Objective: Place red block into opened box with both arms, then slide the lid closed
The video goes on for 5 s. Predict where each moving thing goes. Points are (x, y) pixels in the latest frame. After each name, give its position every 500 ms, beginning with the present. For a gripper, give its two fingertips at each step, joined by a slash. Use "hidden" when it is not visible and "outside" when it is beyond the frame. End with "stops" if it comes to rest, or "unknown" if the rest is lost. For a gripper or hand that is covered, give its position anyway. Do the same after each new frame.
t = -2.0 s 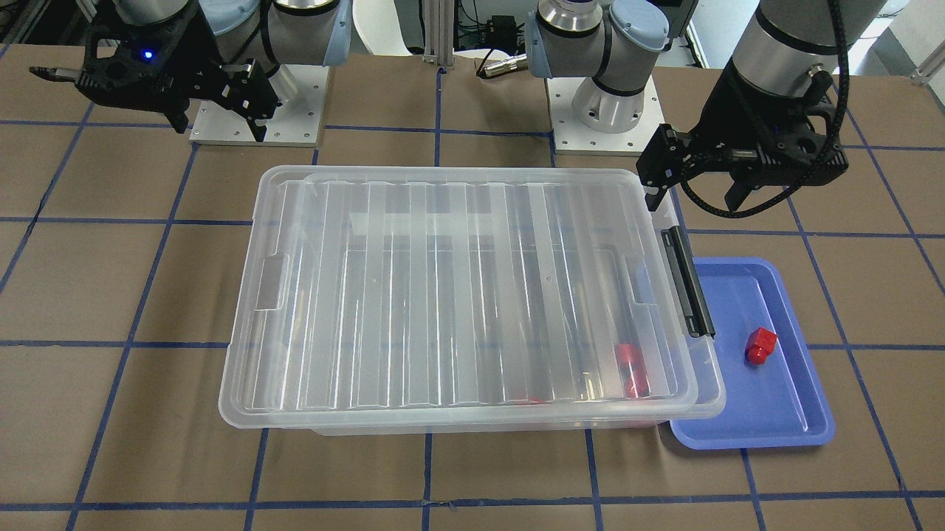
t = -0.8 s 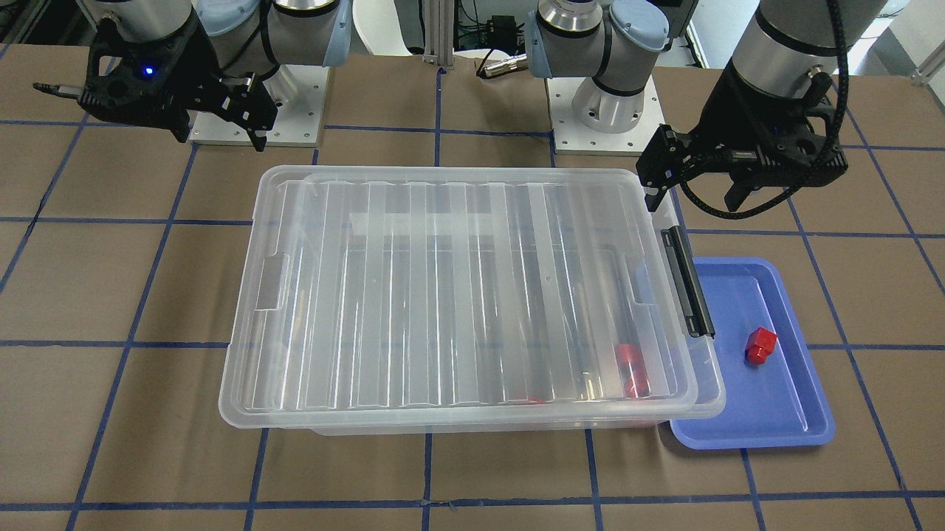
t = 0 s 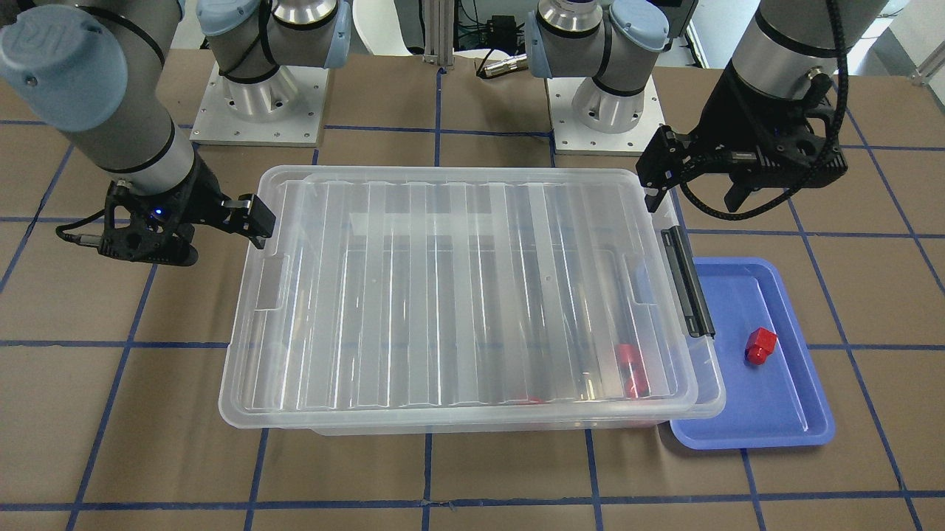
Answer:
clear plastic lid: (459, 289) (459, 289) (459, 289) (448, 289) (431, 289) (394, 289) (376, 288) (359, 287) (342, 286) stops
robot's left gripper: (725, 207)/(652, 207) (725, 208)/(652, 207) (724, 208)/(652, 207) (724, 208)/(652, 207) (724, 208)/(652, 207) (724, 208)/(652, 207) (724, 208)/(652, 207) (724, 208)/(651, 208) (725, 208)/(651, 204) (743, 219)/(668, 209) (810, 262)/(744, 241)
robot's right gripper: (259, 240)/(193, 234) (262, 261)/(199, 255) (264, 268)/(201, 262) (251, 279)/(188, 273) (230, 282)/(167, 275) (192, 283)/(129, 277) (168, 282)/(104, 277) (145, 281)/(81, 275) (135, 278)/(70, 274) (133, 277)/(68, 273) (129, 276)/(62, 272)

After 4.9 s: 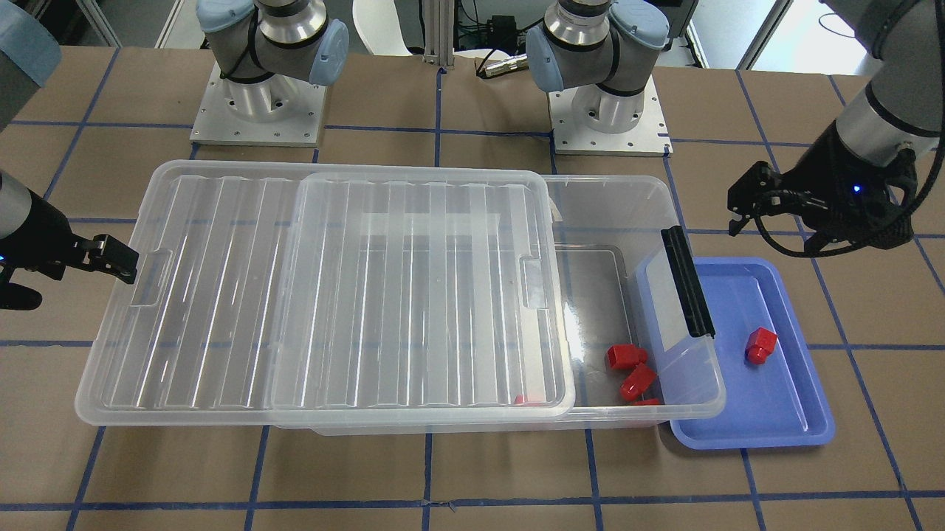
red block: (760, 345) (760, 345) (760, 345) (760, 345) (765, 347) (759, 344) (715, 325) (670, 306) (637, 297) (618, 303) (599, 308)
robot's left gripper: (800, 252)/(731, 232) (818, 301)/(761, 276) (803, 332)/(750, 310) (796, 346)/(745, 327) (780, 349)/(742, 335) (785, 347)/(765, 341) (824, 316)/(800, 310) (707, 291)/(683, 288) (635, 294)/(613, 293) (606, 296)/(587, 295) (599, 298)/(580, 297)
robot's right gripper: (131, 276)/(64, 272) (123, 274)/(56, 269) (117, 265)/(48, 261) (120, 227)/(47, 222) (152, 172)/(78, 166) (214, 165)/(142, 159) (246, 154)/(175, 149) (247, 147)/(175, 141) (255, 143)/(184, 139) stops

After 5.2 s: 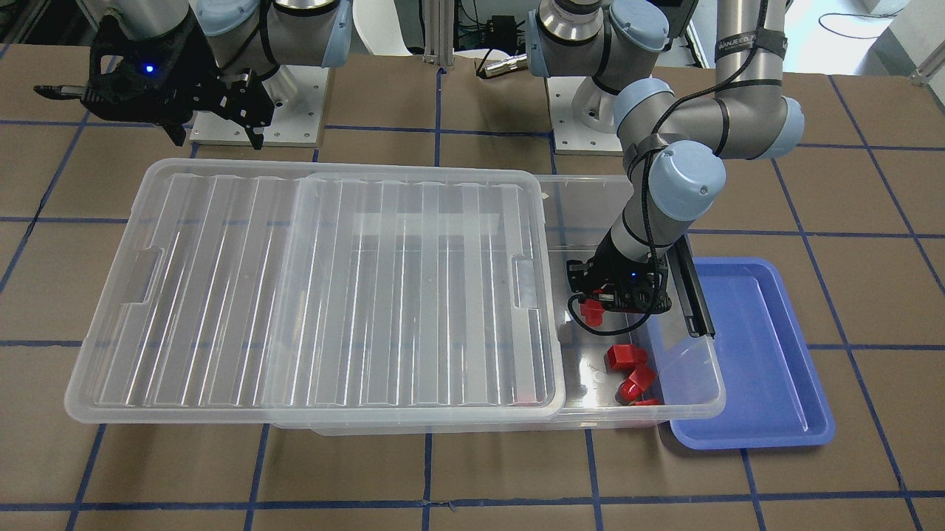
robot's left gripper: (598, 300)/(580, 299) (615, 303)/(568, 300) (642, 309)/(586, 306) (695, 262)/(626, 257) (710, 218)/(637, 216) (704, 212)/(631, 209) (722, 211)/(647, 211) (715, 206)/(642, 205) stops
robot's right gripper: (256, 145)/(185, 141) (256, 146)/(185, 142) (256, 144)/(185, 140) (256, 143)/(185, 139) (254, 143)/(183, 139) (254, 143)/(183, 139) (254, 143)/(183, 139) (253, 144)/(182, 139) (253, 144)/(182, 139) (215, 154)/(142, 150) (128, 205)/(57, 200)

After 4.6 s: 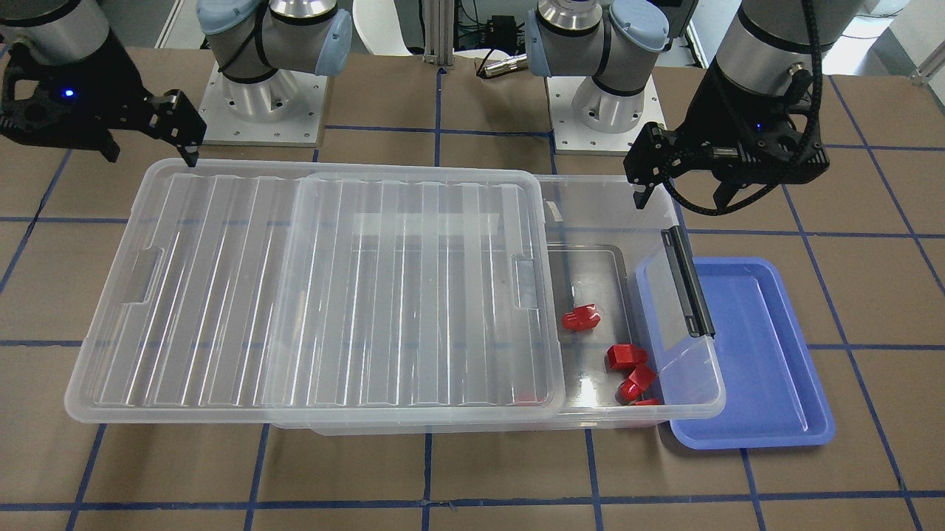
clear plastic lid: (329, 285) (329, 285) (329, 285) (332, 285) (335, 285) (358, 286) (398, 287) (438, 289) (447, 289) stops
robot's right gripper: (190, 163)/(117, 158) (113, 216)/(41, 213) (85, 252)/(13, 253) (101, 265)/(32, 268) (122, 265)/(56, 267) (137, 267)/(72, 268) (182, 273)/(118, 271) (223, 275)/(160, 271) (231, 276)/(168, 271) (227, 274)/(162, 270) (204, 220)/(132, 215)

